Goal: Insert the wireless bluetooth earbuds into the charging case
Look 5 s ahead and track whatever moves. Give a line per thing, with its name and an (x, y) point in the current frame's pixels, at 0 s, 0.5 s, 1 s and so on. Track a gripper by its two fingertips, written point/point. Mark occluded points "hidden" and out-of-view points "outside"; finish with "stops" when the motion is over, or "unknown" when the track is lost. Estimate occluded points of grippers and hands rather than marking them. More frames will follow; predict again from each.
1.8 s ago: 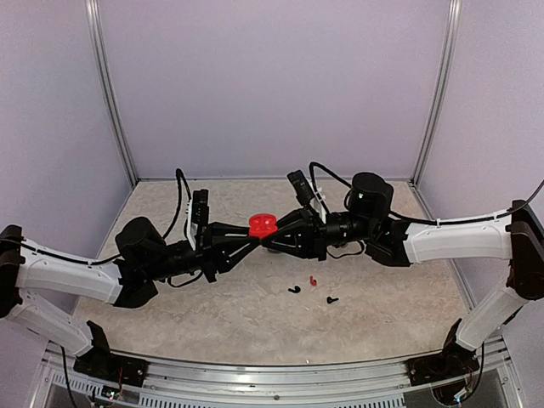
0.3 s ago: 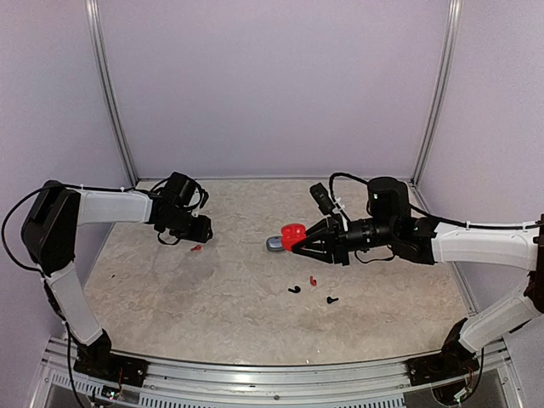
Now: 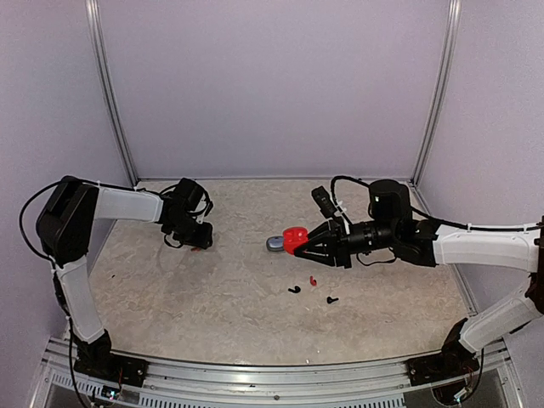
red charging case: (295, 241) (296, 241) (296, 242) (296, 243) (297, 243) (301, 243) (305, 241) (311, 239) stops
red earbud: (196, 248) (193, 250) hidden hidden hidden hidden (253, 298) hidden (247, 303) hidden hidden
robot's left gripper: (199, 241)/(210, 244) (195, 243)/(207, 247) (190, 247)/(201, 251) (196, 250)/(201, 252) (249, 285)/(254, 287) (252, 294)/(265, 294) (255, 278)/(269, 287) (259, 295)/(264, 305) (254, 292)/(259, 303) (246, 295)/(251, 304) (239, 297)/(246, 308)
robot's right gripper: (296, 251)/(296, 246) (297, 252)/(297, 247) (297, 253)/(297, 248) (297, 253)/(297, 248) (298, 254)/(298, 249) (301, 252)/(301, 247) (306, 254)/(306, 248) (312, 252)/(312, 246) stops

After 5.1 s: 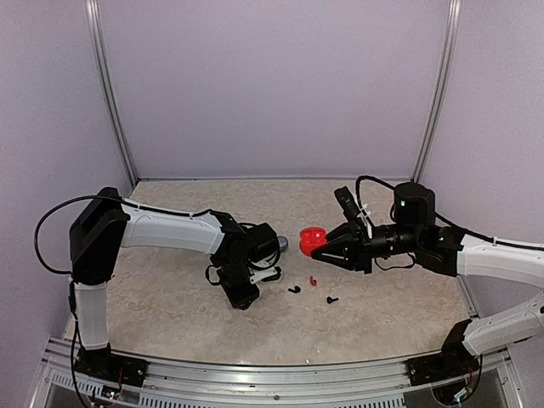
red charging case: (313, 242) (313, 238) (313, 230) (307, 223) (300, 217) (299, 212) (300, 211) (303, 209) (306, 208) (306, 211) (307, 214)
red earbud: hidden hidden hidden hidden (293, 204) (296, 207) (299, 211) hidden (304, 211) (303, 214) (301, 209)
robot's left gripper: (238, 297)/(245, 309) (239, 300)/(242, 305) (254, 242)/(257, 246) (271, 201)/(274, 204) (283, 193)/(286, 195) (292, 204)/(295, 207) (294, 208)/(297, 211) (300, 203)/(304, 206) (298, 207)/(302, 209) (296, 211)/(300, 213) (294, 204)/(298, 206)
robot's right gripper: (313, 253)/(313, 248) (313, 254)/(313, 248) (312, 241)/(313, 235) (298, 235)/(301, 227) (293, 229)/(296, 221) (293, 226)/(297, 218) (293, 225)/(298, 217) (296, 223)/(300, 215) (299, 221)/(304, 214) (300, 224)/(305, 217) (301, 227)/(307, 219)

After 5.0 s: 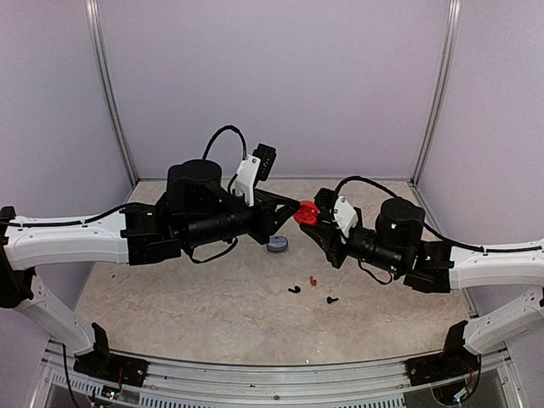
red charging case: (307, 214) (308, 215) (309, 214) (309, 213) (309, 213) (309, 217) (308, 217) (307, 219) (305, 222) (297, 240) (294, 243)
red earbud: (301, 208) (300, 212) (303, 216) (303, 215) (302, 215) (302, 218) (301, 219) (300, 221) (299, 224) (291, 243) hidden
robot's left gripper: (294, 204)/(298, 206) (293, 208)/(296, 210) (298, 214)/(301, 215) (299, 216)/(302, 217) (299, 218)/(301, 219) (295, 217)/(298, 218) (291, 217)/(298, 218) (287, 209)/(298, 213) (279, 208)/(287, 216) (277, 231)/(279, 243) (289, 249)/(290, 259)
robot's right gripper: (301, 227)/(307, 219) (302, 227)/(308, 219) (302, 227)/(308, 219) (304, 225)/(309, 217) (304, 224)/(310, 216) (303, 229)/(308, 220) (302, 229)/(308, 220) (302, 230)/(308, 222) (302, 233)/(307, 224) (295, 253)/(298, 244) (290, 256)/(293, 247)

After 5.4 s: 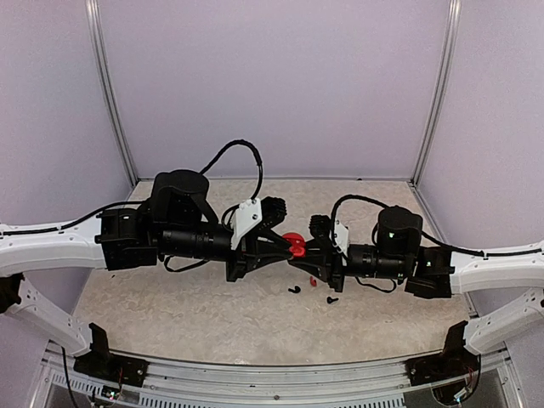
red charging case: (292, 246) (292, 247) (292, 248) (294, 250) (292, 255) (290, 260) (288, 265) (284, 267) (282, 268) (283, 266) (285, 263)
robot's left gripper: (289, 246)/(291, 256) (291, 249)/(292, 258) (292, 249)/(293, 256) (294, 247)/(296, 262) (282, 227)/(285, 260) (286, 238)/(288, 270) (286, 240)/(287, 275) (282, 252)/(281, 287) (288, 249)/(288, 279) (292, 249)/(293, 273) (291, 240)/(295, 269)
robot's right gripper: (290, 260)/(293, 250) (290, 261)/(292, 252) (290, 263)/(292, 253) (291, 264)/(292, 254) (291, 266)/(292, 256) (288, 277)/(288, 267) (288, 280)/(288, 270) (285, 282)/(285, 272) (283, 283)/(282, 273) (283, 283)/(282, 272) (285, 278)/(284, 268)

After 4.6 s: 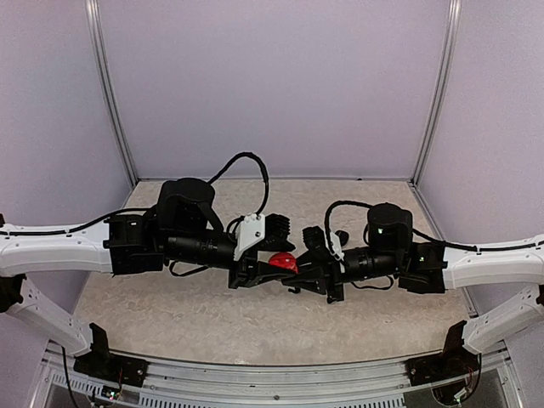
red charging case: (283, 266) (286, 262) (289, 256) (292, 256) (290, 268) (288, 272) (285, 276) (284, 278) (285, 277) (288, 273) (301, 256)
red earbud: hidden hidden hidden (287, 258) (285, 269) hidden hidden hidden hidden hidden (295, 257)
robot's left gripper: (292, 248)/(293, 272) (292, 240)/(295, 268) (290, 234)/(296, 266) (274, 228)/(281, 261) (289, 261)/(287, 282) (296, 264)/(293, 284) (299, 268)/(295, 291) (299, 269)/(296, 287) (295, 273)/(293, 281) (301, 269)/(299, 282) (273, 196)/(282, 257)
robot's right gripper: (283, 282)/(282, 272) (285, 278)/(285, 268) (290, 271)/(290, 262) (293, 267)/(293, 258) (292, 282)/(291, 274) (289, 286)/(289, 279) (286, 289)/(285, 282) (285, 291)/(285, 284) (287, 291)/(286, 284) (291, 287)/(290, 280) (295, 279)/(295, 272)

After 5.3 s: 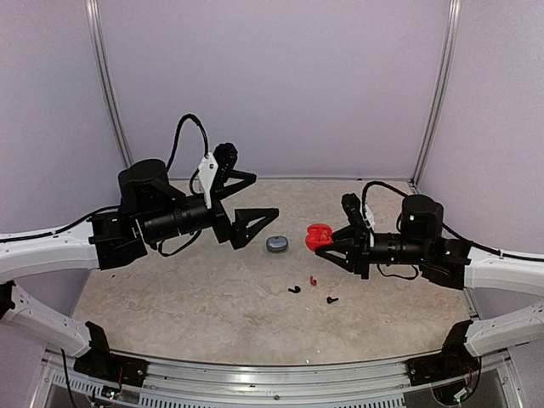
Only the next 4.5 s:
red charging case: (319, 238) (360, 206) (365, 208) (366, 209) (366, 209) (365, 209) (361, 212) stops
red earbud: (313, 239) (354, 208) (359, 210) (360, 211) (360, 210) (359, 211) (355, 213) stops
red earbud: (313, 280) (313, 280) (313, 280) hidden hidden hidden hidden (225, 284) stops
robot's left gripper: (255, 179)/(277, 212) (296, 246)/(309, 262) (311, 270)/(313, 291) (318, 277)/(316, 292) (313, 275)/(313, 282) (289, 265)/(291, 269) (230, 284)/(235, 284) (219, 269)/(234, 270) (221, 275)/(232, 280) (222, 277)/(230, 282)
robot's right gripper: (317, 250)/(319, 243) (355, 216)/(360, 211) (360, 218)/(365, 214) (360, 220)/(364, 215) (361, 218)/(366, 214) (361, 219)/(365, 215) (356, 221)/(361, 217) stops

